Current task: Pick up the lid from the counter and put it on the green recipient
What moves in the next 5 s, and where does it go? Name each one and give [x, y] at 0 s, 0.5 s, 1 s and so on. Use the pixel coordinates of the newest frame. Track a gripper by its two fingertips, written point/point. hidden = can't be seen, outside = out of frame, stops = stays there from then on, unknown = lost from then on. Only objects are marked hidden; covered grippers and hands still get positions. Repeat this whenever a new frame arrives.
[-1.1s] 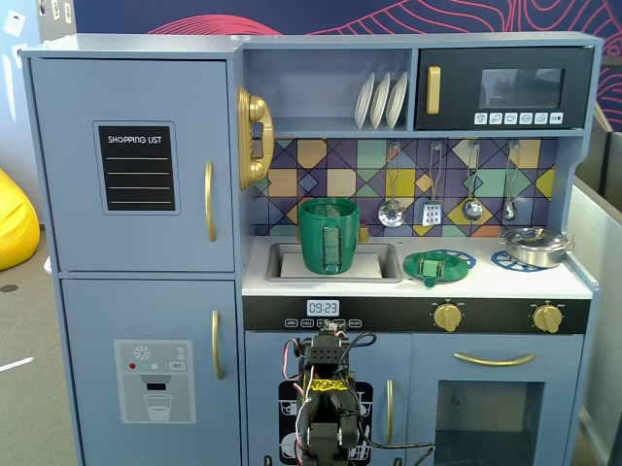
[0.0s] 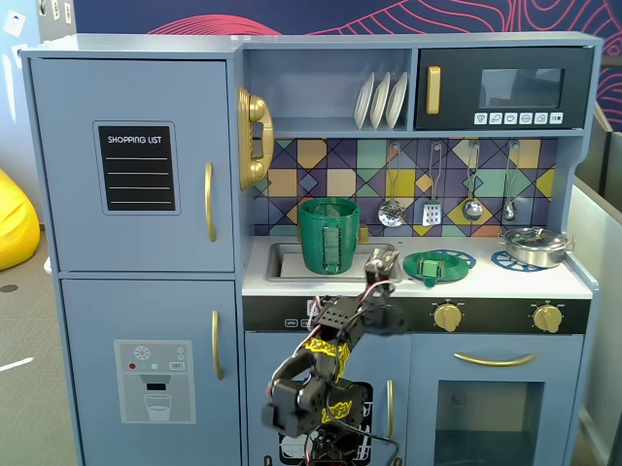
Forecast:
green round lid: [435, 267] [435, 267] [435, 267] [435, 267] [435, 261] [418, 221] [365, 191] [335, 192] [332, 199] [329, 205] [329, 205]
black robot gripper: [391, 313]/[400, 315] [416, 282]/[436, 284] [424, 272]/[449, 276] [427, 268]/[446, 272] [426, 262]/[441, 264] [411, 221]/[426, 224] [359, 191]/[375, 192] [330, 192]/[346, 192] [328, 198]/[344, 198] [326, 204]/[345, 204] [321, 209]/[348, 209]

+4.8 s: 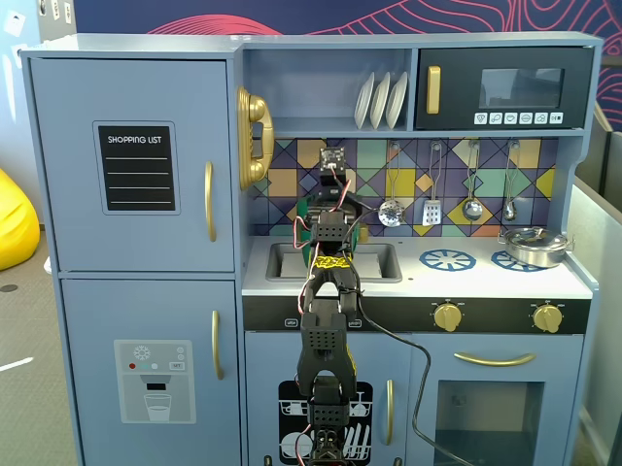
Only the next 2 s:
black robot gripper: [324, 203]/[352, 203] [317, 217]/[341, 217] [325, 321]/[334, 321] [328, 338]/[334, 338] [328, 338]/[334, 338]

